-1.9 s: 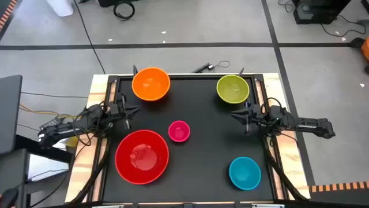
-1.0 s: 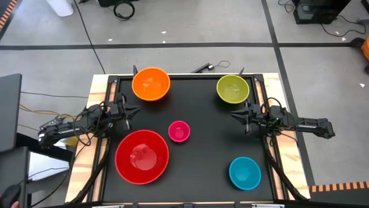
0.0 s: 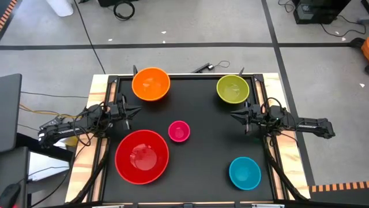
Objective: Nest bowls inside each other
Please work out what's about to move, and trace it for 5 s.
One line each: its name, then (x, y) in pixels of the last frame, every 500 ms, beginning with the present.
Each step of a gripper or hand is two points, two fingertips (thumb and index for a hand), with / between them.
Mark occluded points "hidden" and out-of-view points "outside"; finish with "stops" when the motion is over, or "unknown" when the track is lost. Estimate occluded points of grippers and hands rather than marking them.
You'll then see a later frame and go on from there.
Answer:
orange bowl: (151, 84) (151, 84) (151, 84) (151, 84) (151, 84) (151, 84) (151, 84) (153, 86) (161, 93) (169, 95) (169, 120)
left gripper: (142, 107)/(142, 108) (142, 107)/(142, 108) (141, 106)/(141, 108) (140, 105)/(140, 107) (146, 102)/(146, 104) (150, 96)/(152, 101) (151, 90)/(154, 98) (149, 88)/(153, 95) (146, 87)/(152, 94) (138, 85)/(143, 92) (124, 83)/(130, 89)
right gripper: (231, 113)/(231, 114) (231, 113)/(231, 114) (231, 111)/(231, 113) (232, 102)/(232, 103) (217, 94)/(217, 95) (185, 86)/(186, 90) (167, 80)/(172, 85) (164, 81)/(170, 85) (171, 84)/(173, 84) (179, 83)/(182, 83) (181, 105)/(183, 105)

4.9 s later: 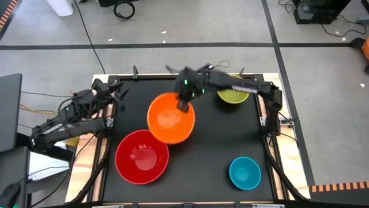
orange bowl: (171, 118) (164, 130) (157, 142) (155, 146) (155, 146) (149, 153) stops
large red bowl: (142, 157) (147, 152) (152, 148) (153, 147) (153, 147) (148, 154) stops
green bowl: (233, 89) (233, 89) (233, 89) (233, 89) (233, 89) (233, 89) (233, 89) (234, 88) (204, 99) (174, 113) (154, 143)
left gripper: (124, 83)/(129, 89) (126, 83)/(131, 89) (128, 84)/(133, 90) (128, 84)/(134, 90) (131, 84)/(137, 91) (133, 84)/(139, 91) (133, 84)/(139, 91) (133, 84)/(139, 91) (134, 81)/(140, 88) (136, 79)/(142, 86) (137, 79)/(143, 86)
right gripper: (182, 102)/(184, 103) (176, 114)/(179, 114) (171, 125)/(174, 126) (187, 114)/(190, 117) (180, 121)/(183, 125) (180, 125)/(183, 131) (216, 101)/(219, 106) (225, 95)/(223, 101) (202, 105)/(201, 109) (180, 118)/(180, 121) (166, 142)/(166, 145)

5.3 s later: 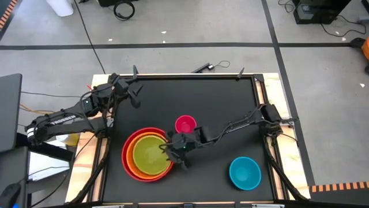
blue bowl: (245, 173) (245, 173) (245, 173) (241, 175) (236, 177) (232, 178) (180, 155) (159, 153) (153, 153) stops
small pink bowl: (186, 125) (186, 125) (186, 125) (186, 125) (186, 125) (186, 125) (186, 125) (186, 125) (186, 125) (186, 125) (174, 126)
left gripper: (137, 79)/(143, 86) (140, 89)/(145, 95) (154, 120)/(152, 129) (157, 123)/(155, 132) (159, 124)/(157, 133) (161, 125)/(159, 134) (160, 122)/(158, 132) (159, 116)/(158, 125) stops
right gripper: (161, 144)/(163, 151) (189, 125)/(190, 133) (225, 155)/(231, 162) (228, 159)/(233, 164) (229, 162)/(232, 165) (229, 164)/(231, 166) (186, 139)/(186, 141) (166, 135)/(167, 138) (181, 121)/(182, 128) (187, 123)/(190, 128) (178, 120)/(180, 123)

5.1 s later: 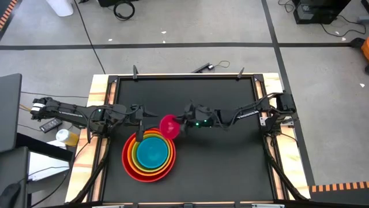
small pink bowl: (170, 127) (161, 144) (152, 152) stops
left gripper: (159, 116)/(158, 125) (162, 113)/(162, 122) (168, 114)/(167, 124) (167, 113)/(167, 122) (166, 110)/(167, 120) (155, 99)/(157, 107) (148, 103)/(149, 110) (145, 107)/(146, 113) stops
right gripper: (175, 119)/(176, 121) (164, 131)/(165, 134) (161, 127)/(162, 134) (184, 119)/(185, 128) (212, 127)/(214, 133) (224, 113)/(224, 114) (228, 114)/(228, 115) (231, 116)/(231, 117) stops

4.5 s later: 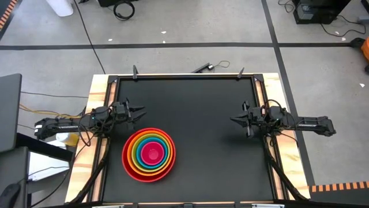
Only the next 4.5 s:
human hand: outside outside outside outside outside outside (0, 206)/(2, 197) (0, 197)/(2, 186) (0, 191)/(5, 180) (0, 192)/(5, 181)

